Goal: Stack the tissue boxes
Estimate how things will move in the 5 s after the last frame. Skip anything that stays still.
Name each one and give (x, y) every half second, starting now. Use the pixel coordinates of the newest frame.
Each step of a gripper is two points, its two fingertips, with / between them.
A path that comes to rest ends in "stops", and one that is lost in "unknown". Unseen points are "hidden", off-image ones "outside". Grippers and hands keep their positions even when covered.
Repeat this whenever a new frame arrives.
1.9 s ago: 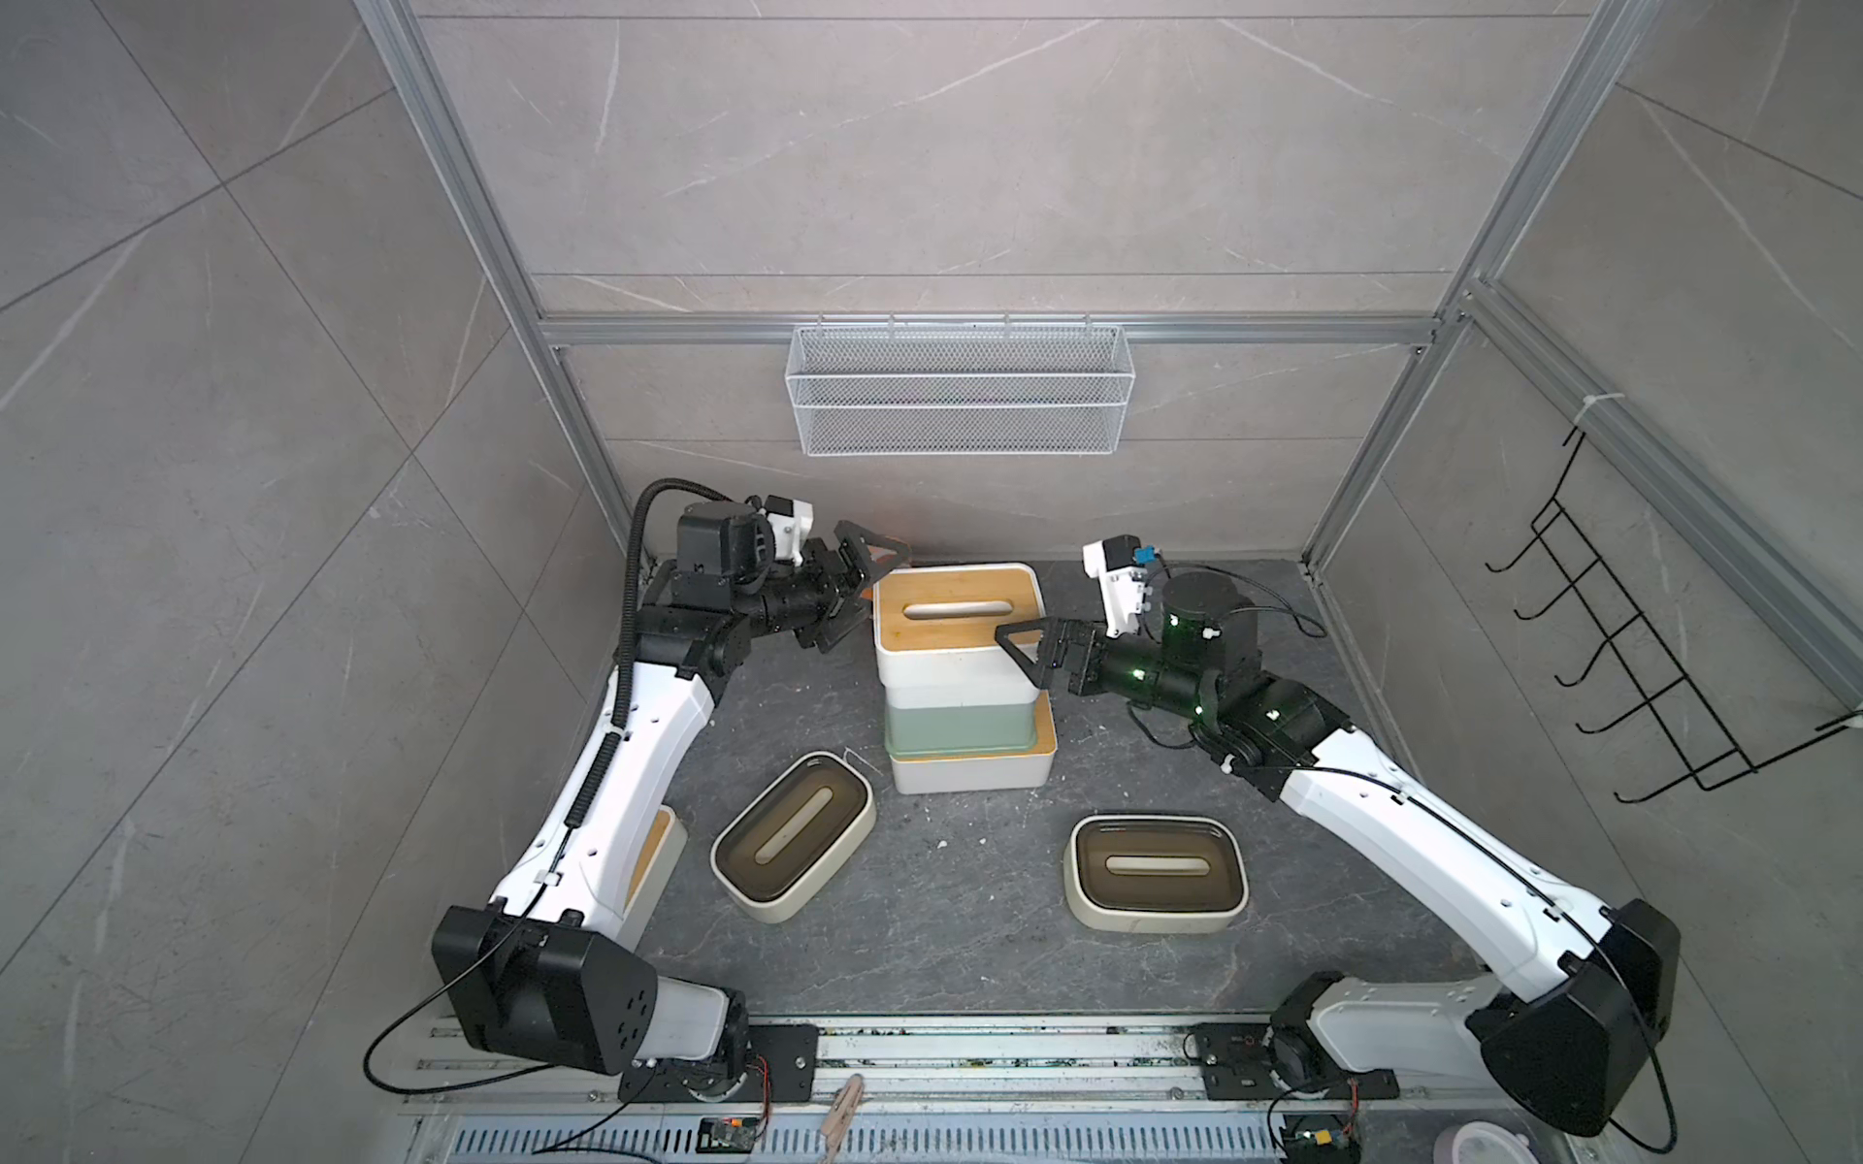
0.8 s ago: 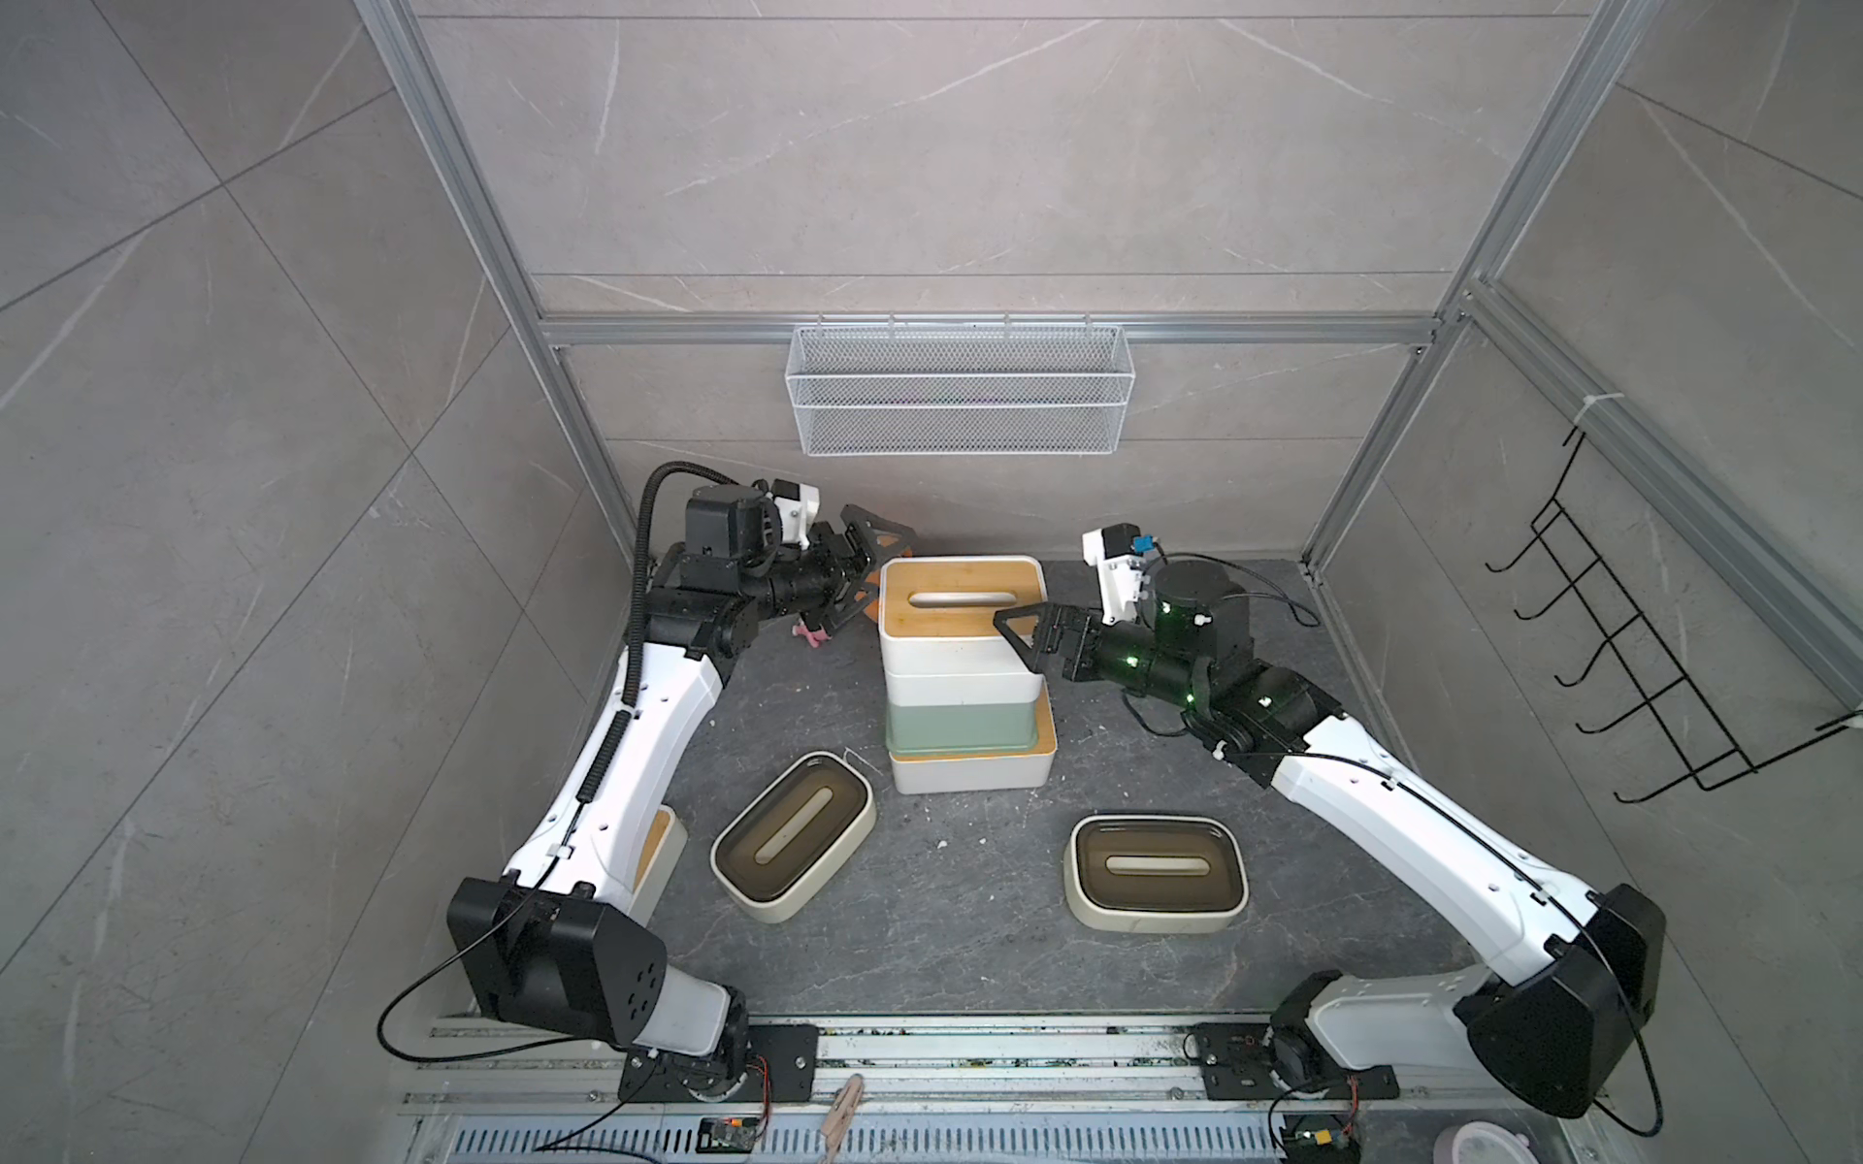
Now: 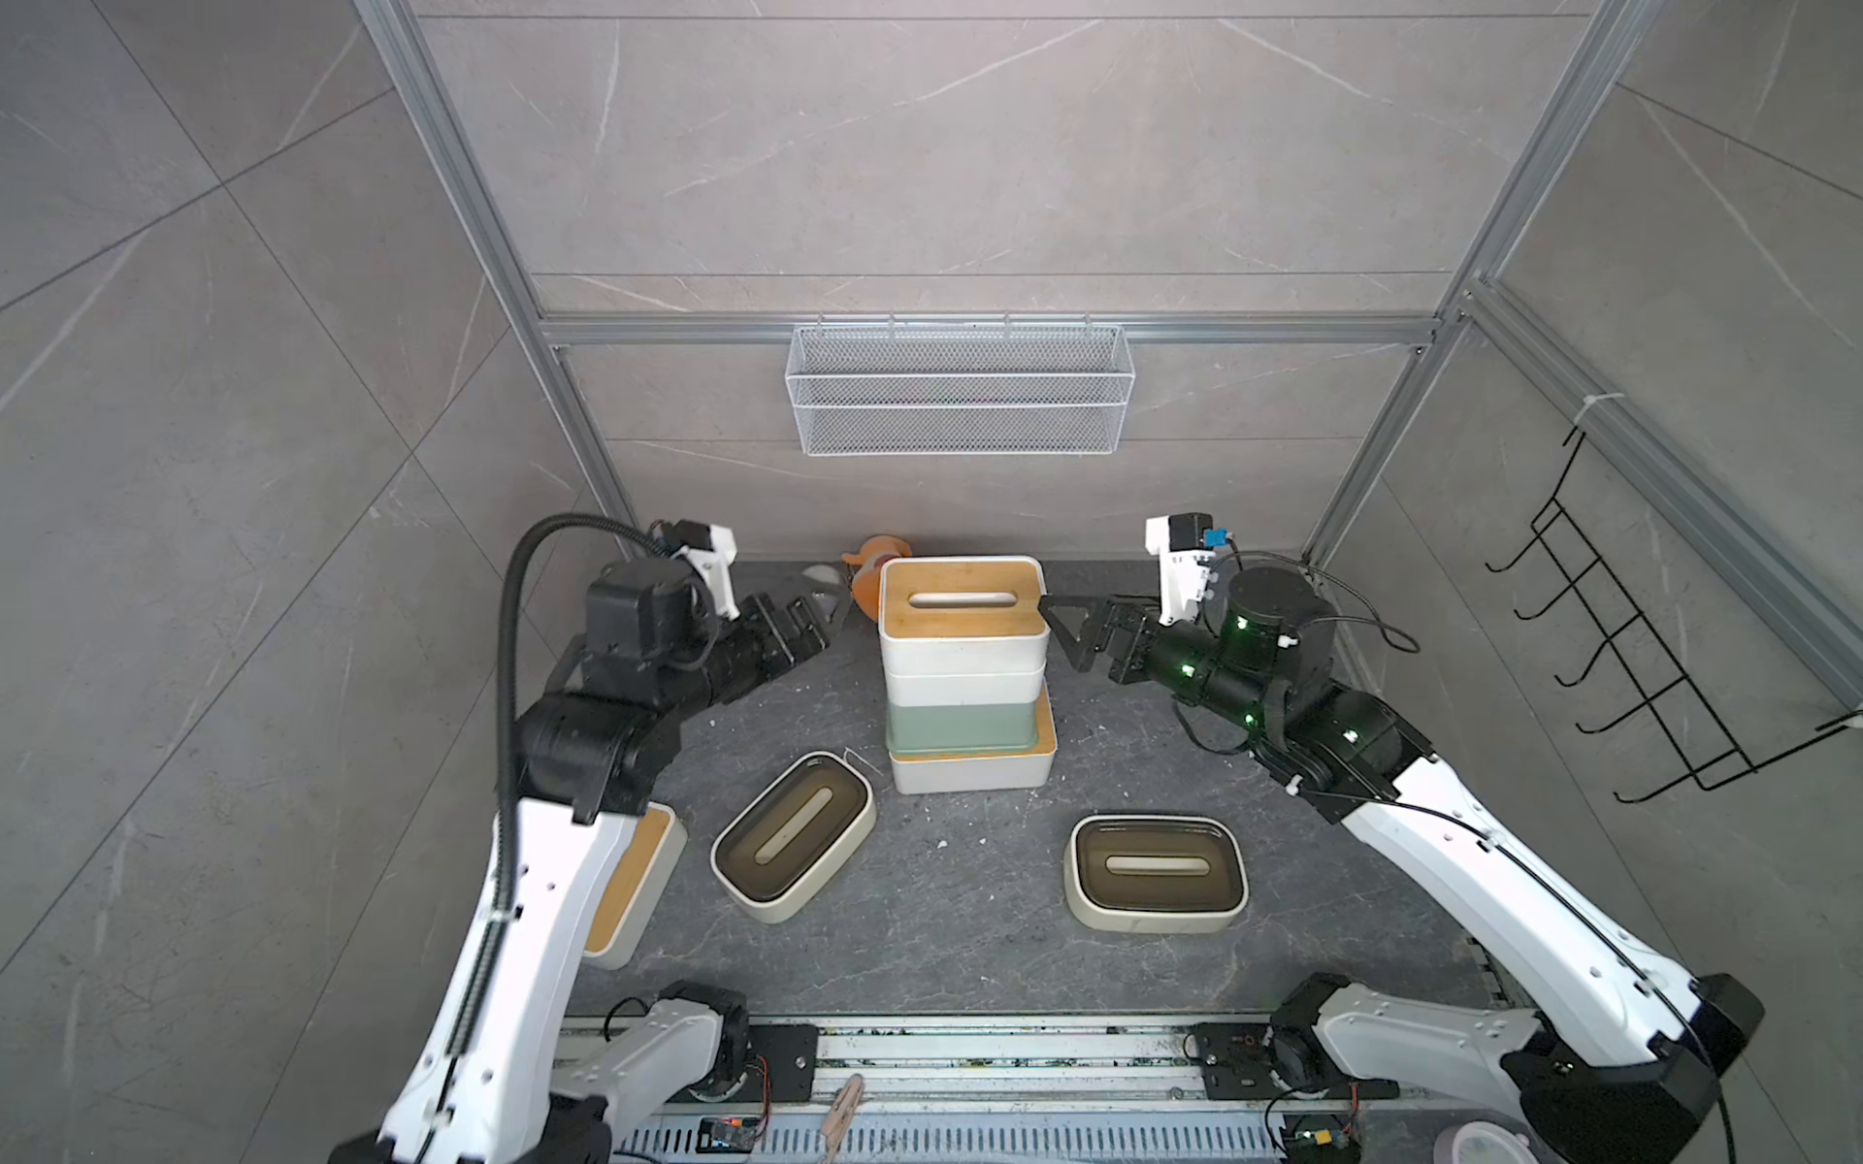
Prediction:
white tissue box with wooden lid: (602, 885) (602, 885) (602, 885) (602, 885) (602, 882) (633, 826) (654, 779) (671, 738) (683, 713) (687, 713) (704, 716)
robot's left gripper: (784, 635)/(846, 595) (689, 850)/(756, 786) (635, 851)/(668, 771) (617, 838)/(641, 760) (620, 826)/(637, 750) (658, 780)/(673, 709) (709, 684)/(722, 620) (661, 703)/(714, 652) (610, 735)/(675, 697) (610, 698)/(667, 659) (641, 721)/(692, 678)
robot's right gripper: (1042, 603)/(1098, 602) (1059, 675)/(1112, 667) (1066, 709)/(1116, 702) (1061, 724)/(1109, 719) (1052, 732)/(1098, 725) (1067, 753)/(1107, 739) (1070, 757)/(1109, 740) (1065, 759)/(1099, 736) (1070, 789)/(1099, 763) (1048, 806)/(1083, 788) (1047, 801)/(1082, 781)

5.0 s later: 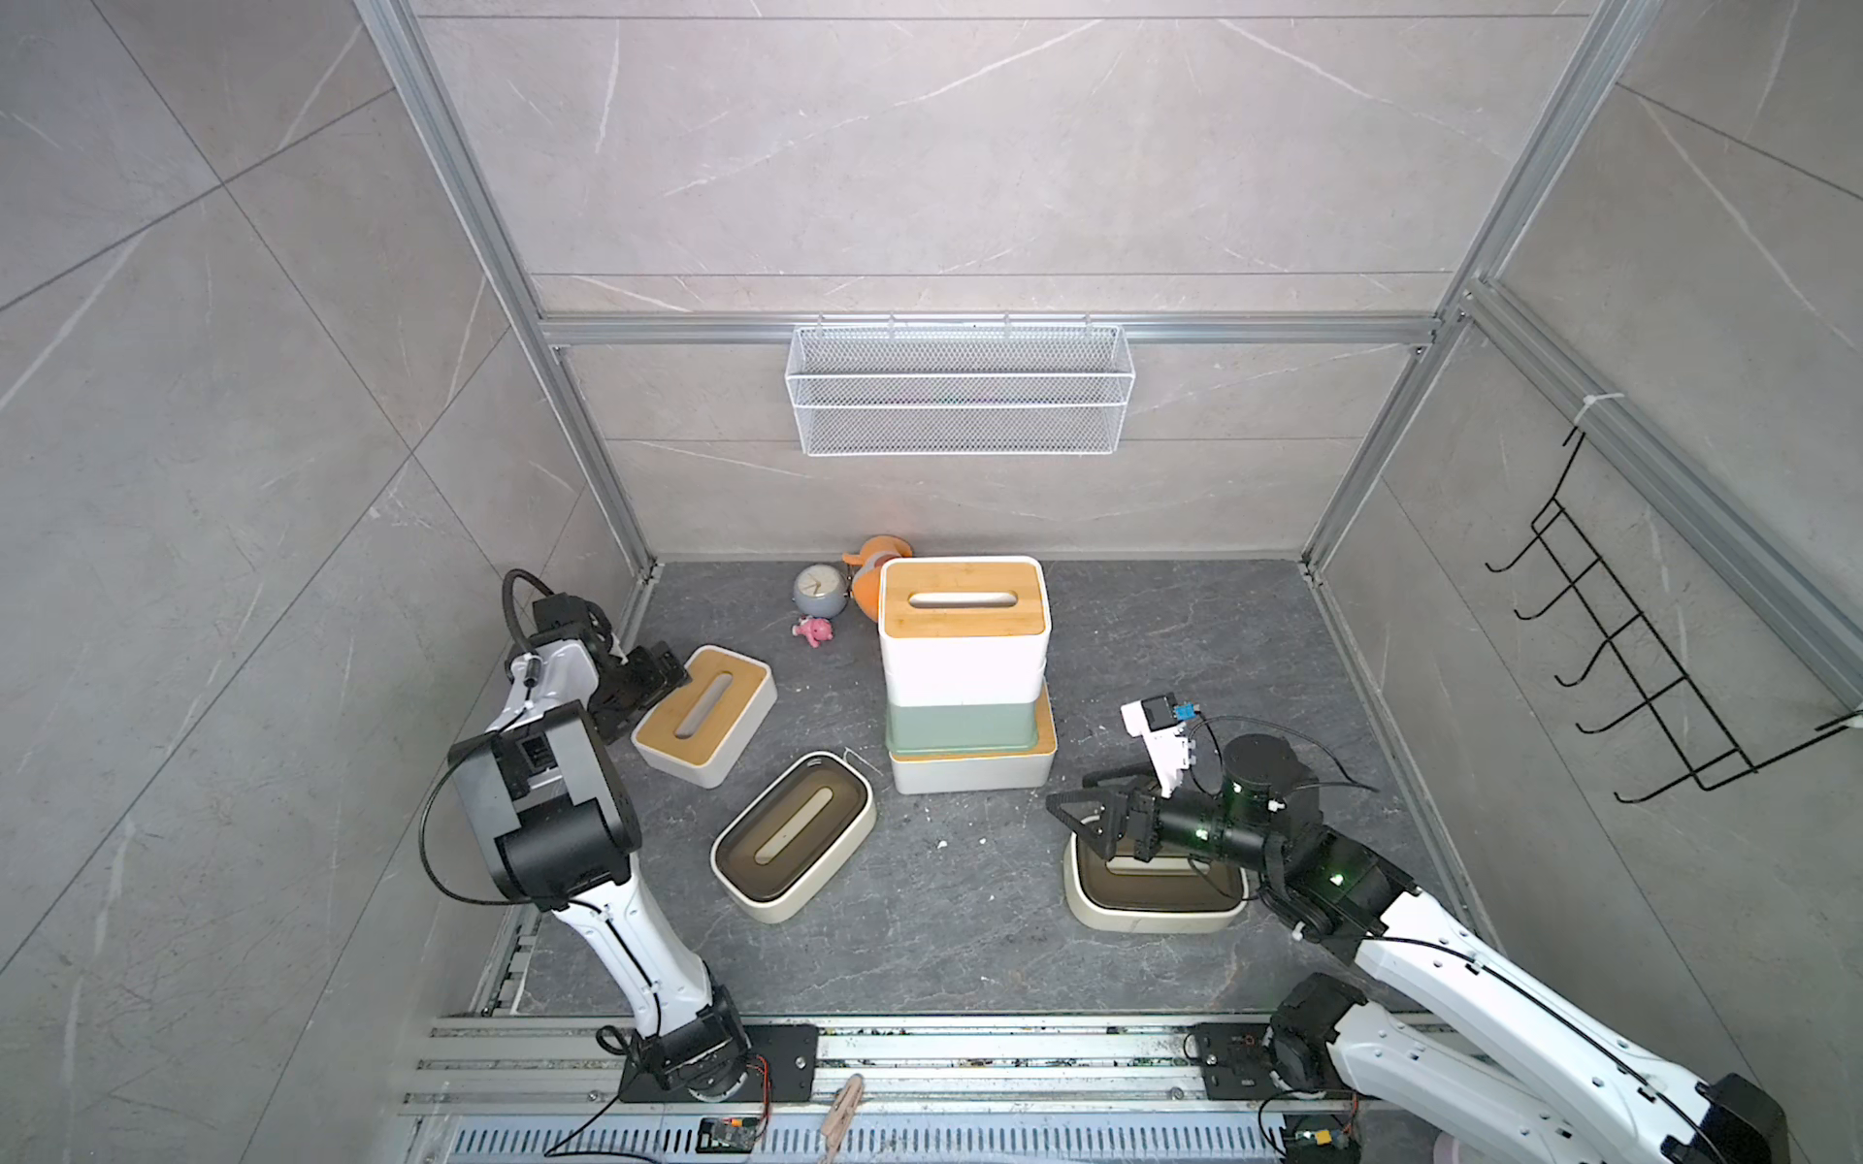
white tissue box with wooden lid: (704, 716) (720, 719) (721, 719) (722, 719) (719, 719) (714, 696) (707, 662) (720, 640) (781, 673) (829, 689) (862, 697)
robot's left gripper: (641, 721)/(692, 678) (684, 694)/(746, 670) (716, 724)/(771, 711) (719, 728)/(770, 719) (721, 728)/(762, 722) (724, 727)/(760, 721) (717, 677)/(754, 668) (712, 650)/(753, 641) (780, 685)/(819, 697) (833, 706)/(865, 734) (857, 717)/(884, 755)
robot's right gripper: (1047, 801)/(1082, 781) (1057, 797)/(1095, 772) (1102, 776)/(1139, 746) (1088, 777)/(1134, 760) (1074, 778)/(1119, 761) (1067, 770)/(1113, 755) (1073, 738)/(1119, 721) (1084, 705)/(1137, 690) (1084, 668)/(1137, 651) (1008, 647)/(1059, 630) (916, 652)/(969, 644)

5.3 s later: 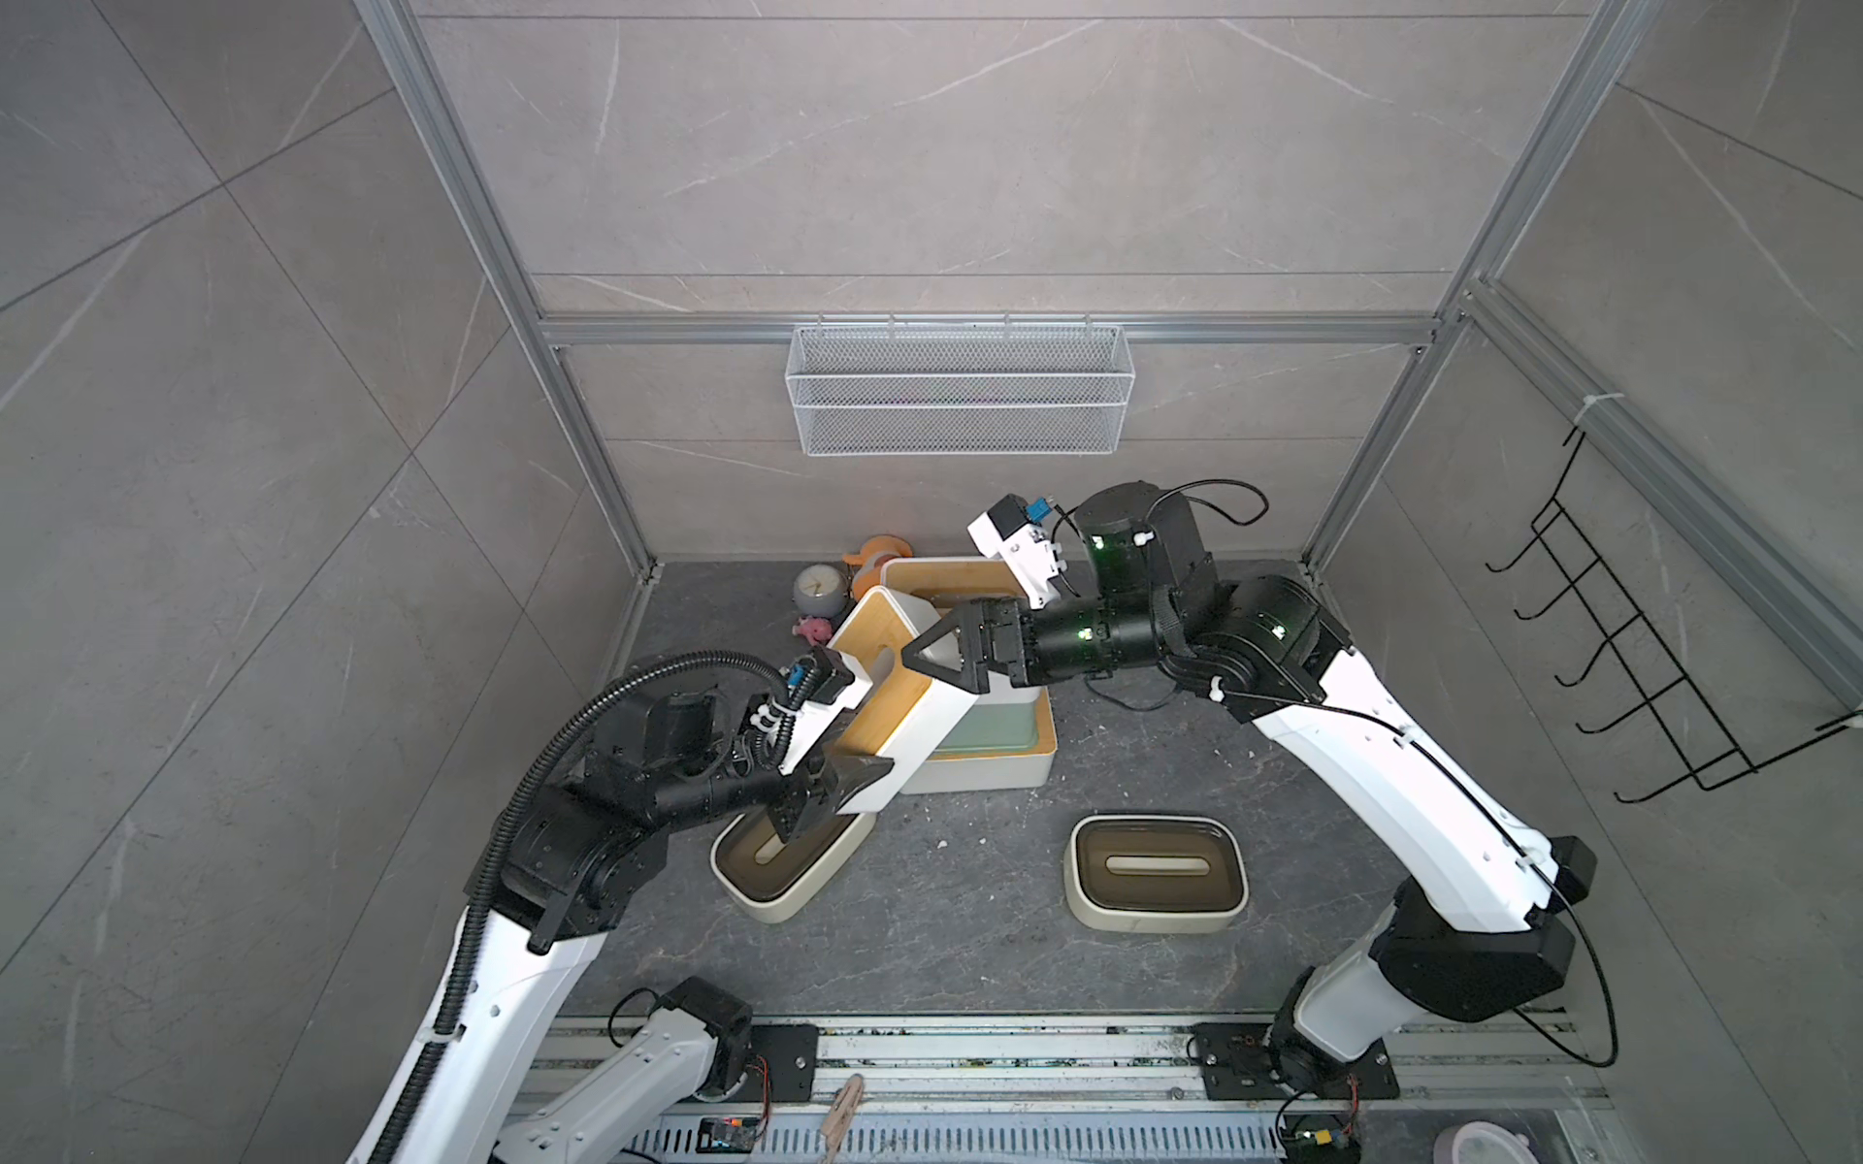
white tissue box with wooden lid: (882, 701) (881, 697) (876, 690) (873, 687) (875, 686) (866, 666) (895, 602) (951, 535) (983, 521) (981, 538) (969, 544)
robot's left gripper: (863, 722)/(889, 764) (859, 719)/(885, 763) (850, 714)/(877, 757) (847, 712)/(875, 754) (841, 695)/(881, 752) (796, 632)/(876, 706) (730, 577)/(829, 614) (747, 567)/(847, 585) (769, 581)/(863, 587) (758, 604)/(817, 571) (782, 615)/(822, 575)
robot's right gripper: (905, 658)/(962, 655) (903, 660)/(949, 663) (901, 660)/(937, 668) (899, 658)/(935, 665) (900, 658)/(936, 662) (893, 649)/(930, 652) (910, 555)/(947, 560) (1002, 523)/(1034, 544) (1052, 502)/(1063, 535) (1052, 513)/(1054, 552) (1043, 525)/(1040, 566)

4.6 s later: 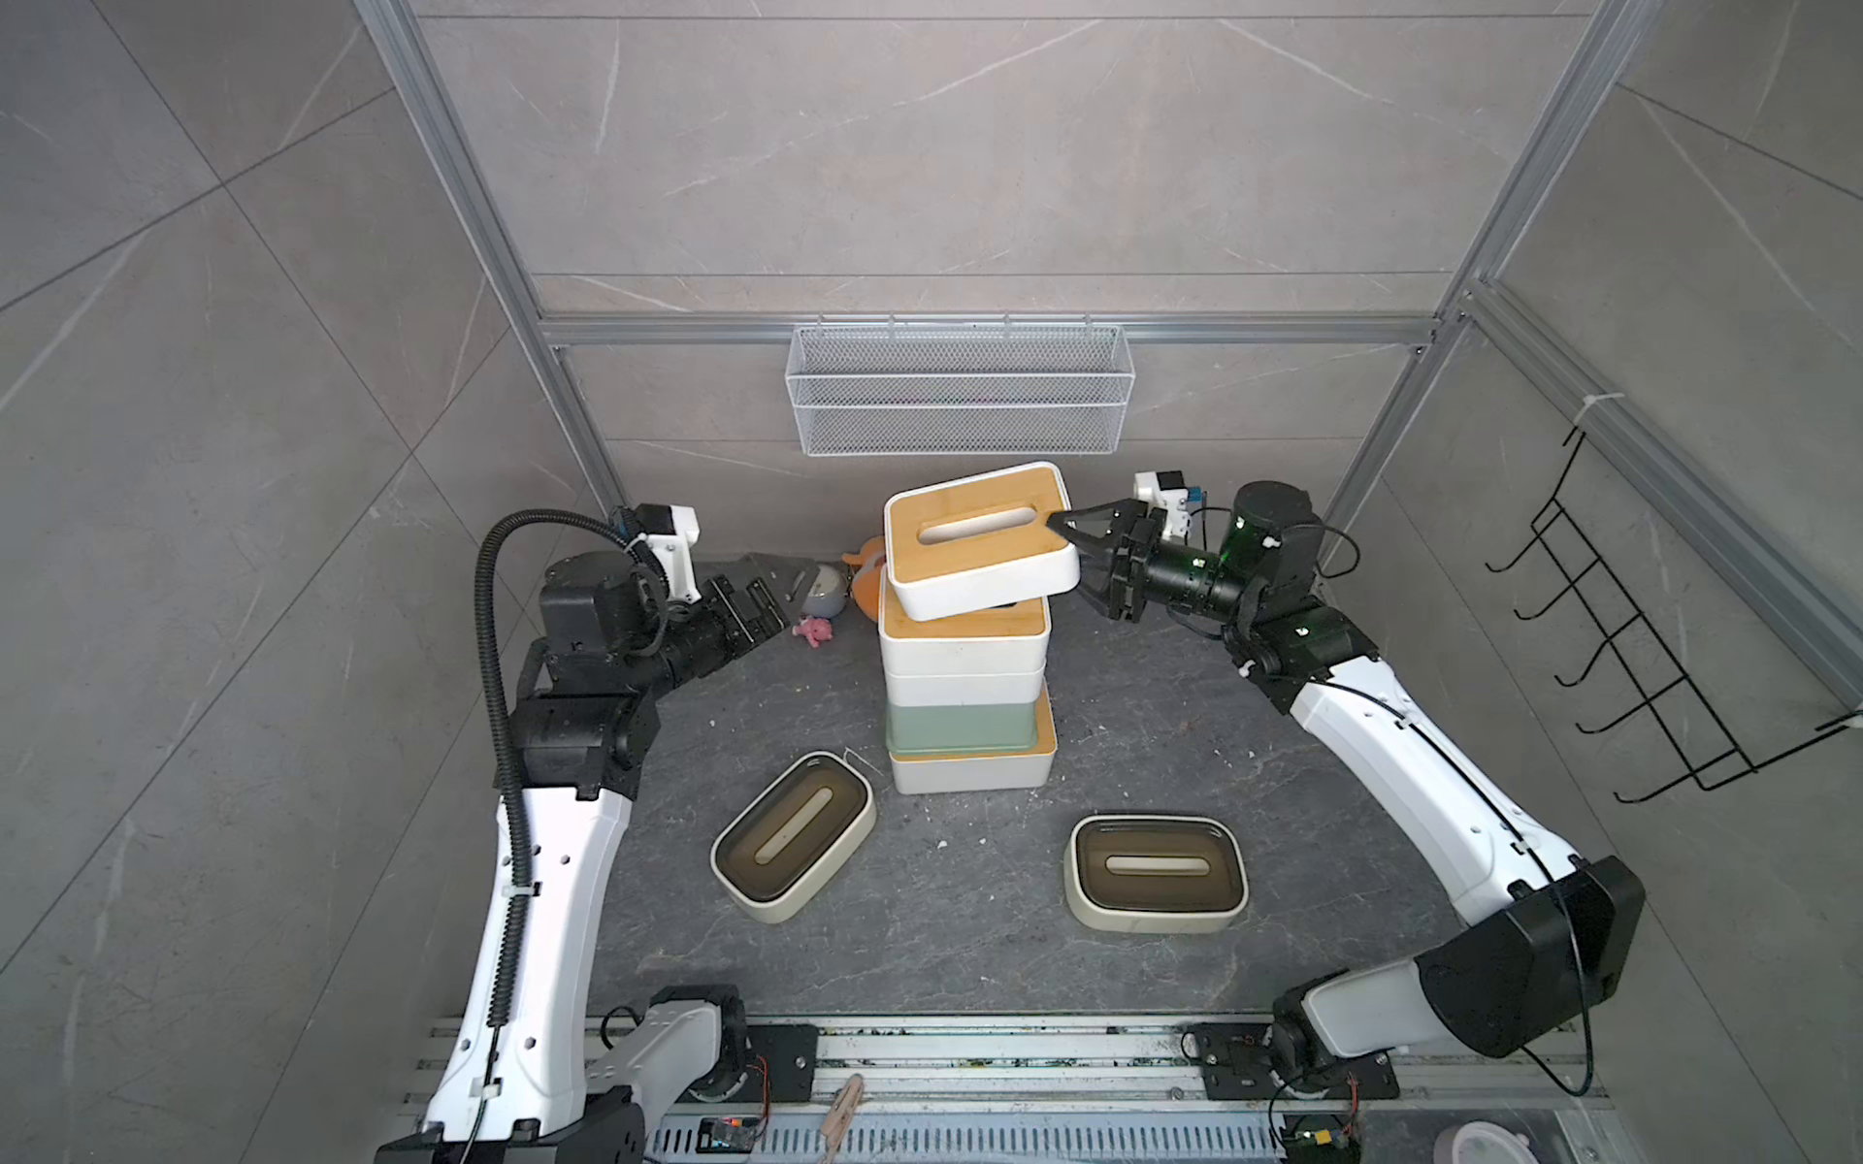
robot's left gripper: (764, 603)/(815, 567) (783, 616)/(822, 576) (786, 625)/(824, 585) (786, 625)/(825, 585) (786, 625)/(825, 586) (786, 626)/(826, 586) (775, 626)/(819, 585) (774, 619)/(818, 577) (772, 613)/(817, 571) (822, 563)/(870, 531) (864, 572)/(915, 545)
robot's right gripper: (1049, 521)/(1050, 560) (1037, 525)/(1034, 565) (1020, 533)/(1020, 573) (1020, 539)/(1021, 579) (1020, 542)/(1022, 582) (1019, 542)/(1027, 593) (1025, 550)/(1047, 597) (1020, 559)/(1057, 603) (1023, 564)/(1070, 603) (1032, 542)/(1083, 574) (1018, 535)/(1061, 569)

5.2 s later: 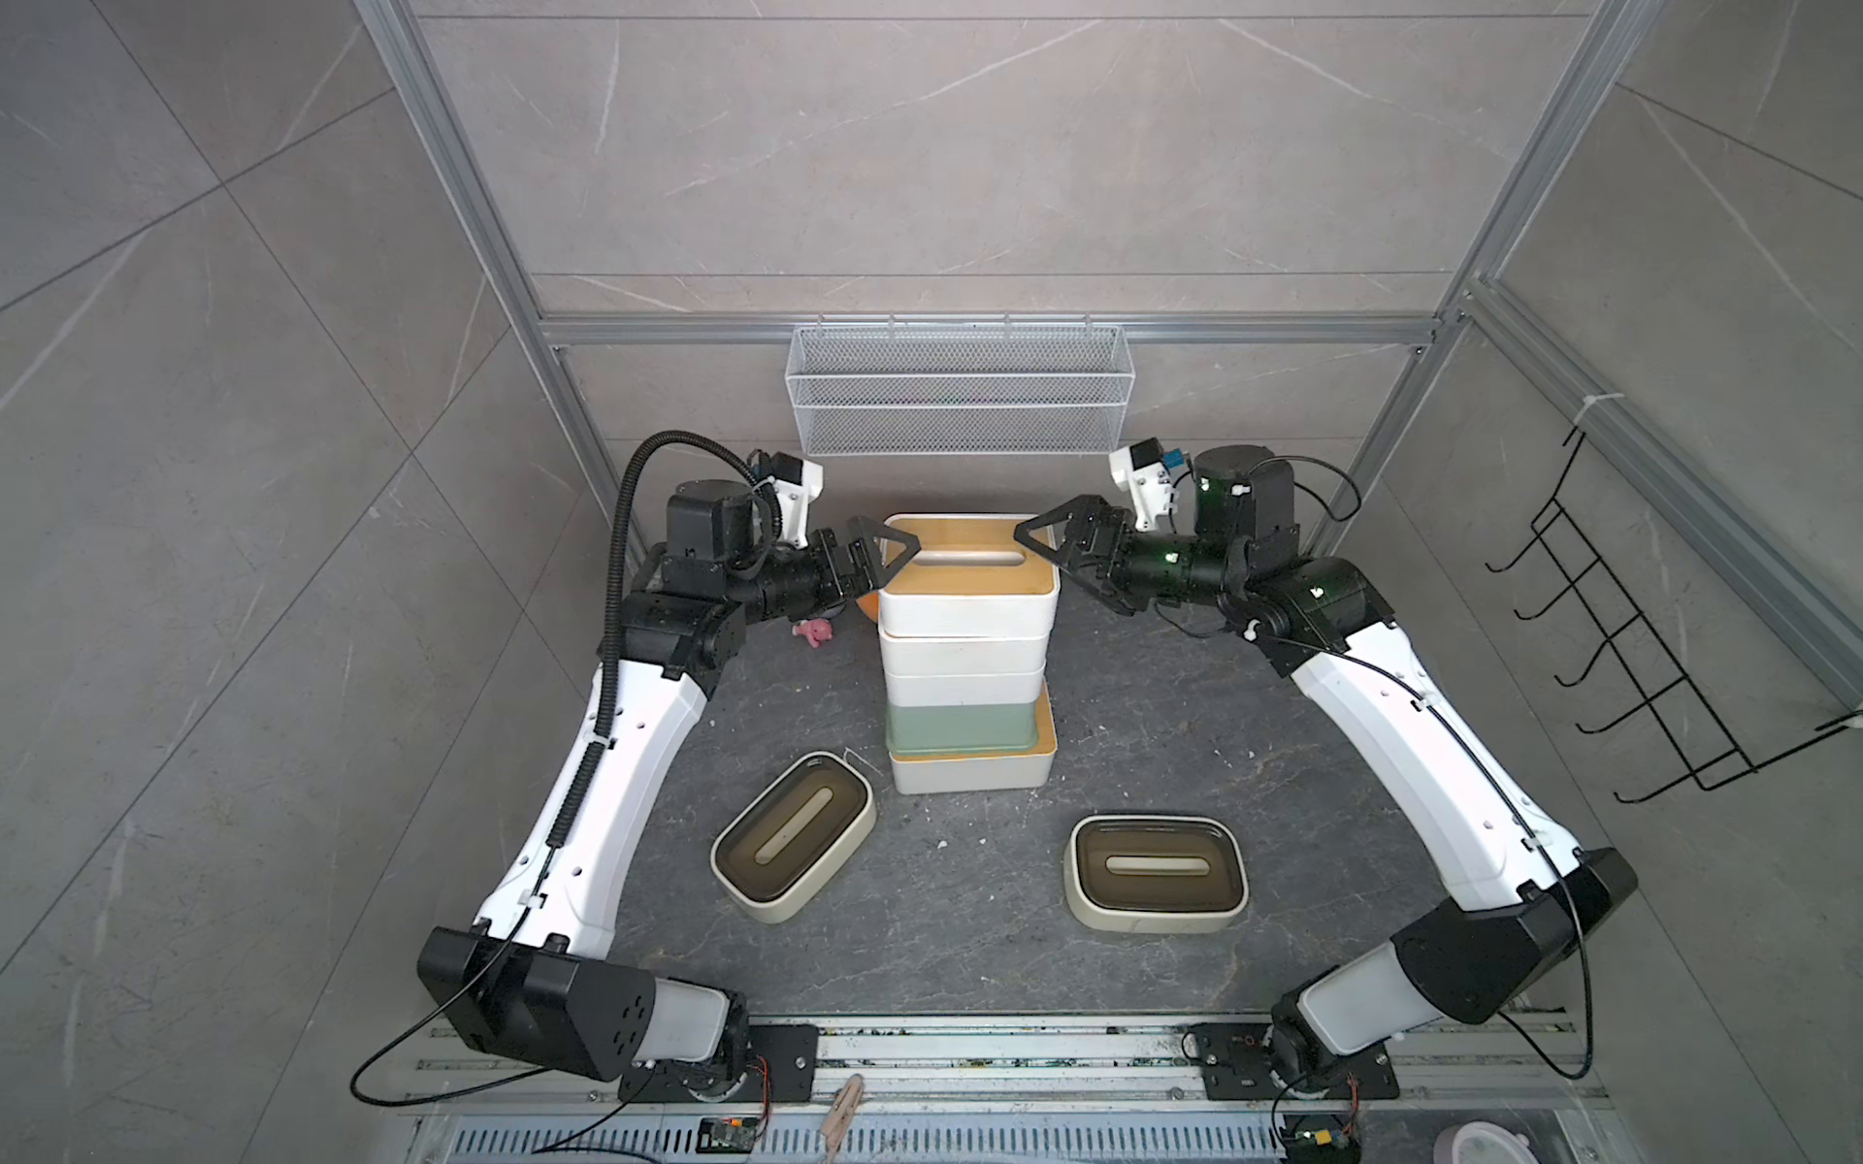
cream tissue box with dark brown lid: (792, 835) (792, 835) (792, 835) (792, 835) (792, 835) (792, 835) (792, 835) (792, 835) (792, 835) (807, 840) (833, 853)
robot's left gripper: (865, 570)/(917, 544) (869, 570)/(920, 545) (881, 576)/(931, 554) (881, 577)/(931, 556) (881, 580)/(931, 559) (859, 588)/(918, 567) (771, 704)/(846, 686) (790, 835)/(856, 797) (793, 835)/(857, 799) (806, 837)/(871, 807) (837, 856)/(905, 841)
robot's right gripper: (1016, 533)/(1058, 568) (1011, 536)/(1053, 571) (1011, 537)/(1053, 572) (1010, 537)/(1052, 572) (1008, 537)/(1050, 572) (1009, 531)/(1054, 566) (1062, 549)/(1109, 581) (1091, 634)/(1135, 655) (1111, 686)/(1150, 700) (1125, 724)/(1158, 733) (1132, 739)/(1162, 746)

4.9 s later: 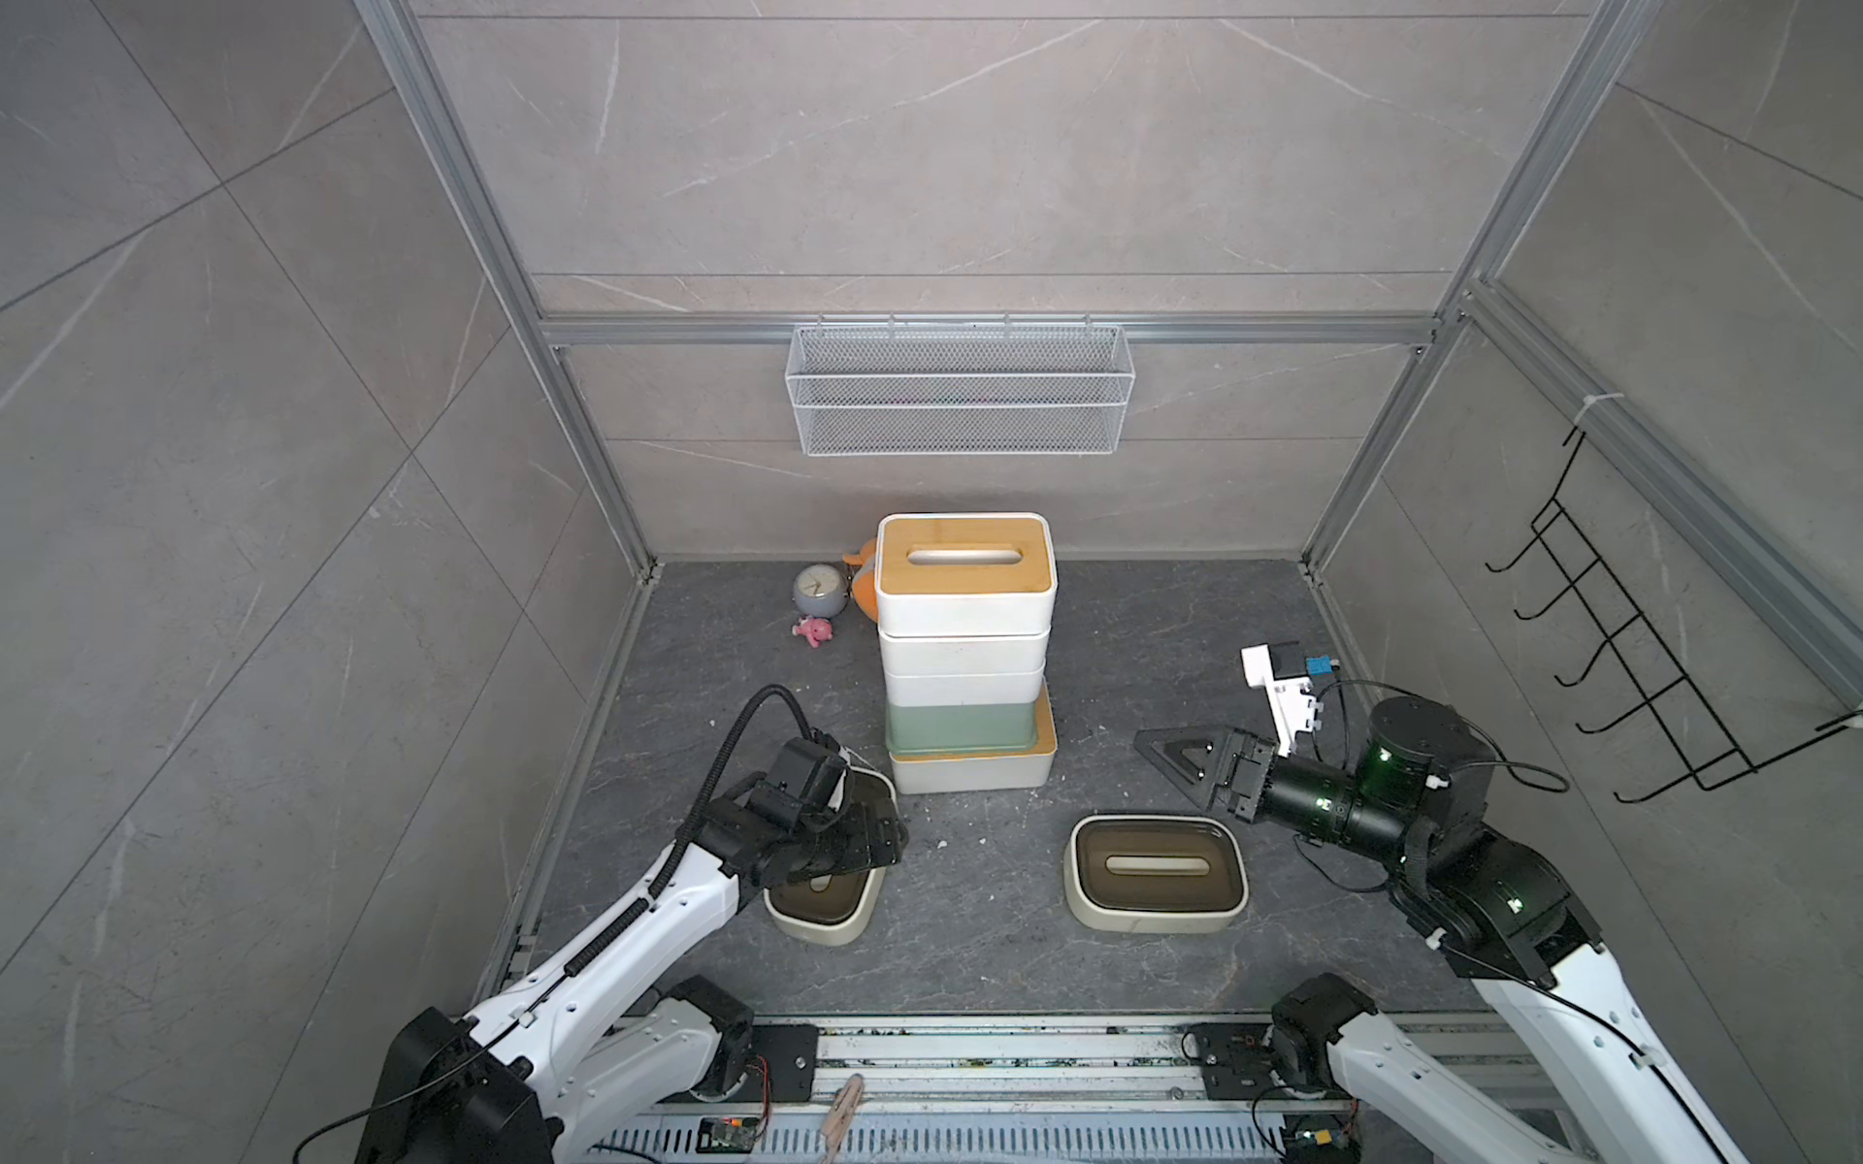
cream tissue box with dark brown lid: (833, 853) (835, 856) (835, 856) (835, 857) (832, 865) (819, 858) (822, 823) (881, 817) (943, 826) (996, 832) (1007, 835)
robot's left gripper: (838, 854)/(906, 837) (830, 861)/(896, 856) (834, 861)/(891, 860) (838, 864)/(891, 864) (835, 871)/(880, 868) (820, 852)/(866, 849) (818, 821)/(862, 825) (877, 826)/(912, 845) (939, 842)/(968, 873) (985, 846)/(1011, 884) (996, 847)/(1020, 888)
robot's right gripper: (1133, 738)/(1163, 745) (1124, 745)/(1154, 755) (1119, 753)/(1149, 764) (1107, 780)/(1138, 795) (1108, 782)/(1139, 796) (1106, 779)/(1137, 795) (1106, 775)/(1137, 791) (1101, 772)/(1129, 787) (1063, 781)/(1087, 796) (1042, 782)/(1069, 804) (1038, 779)/(1063, 807)

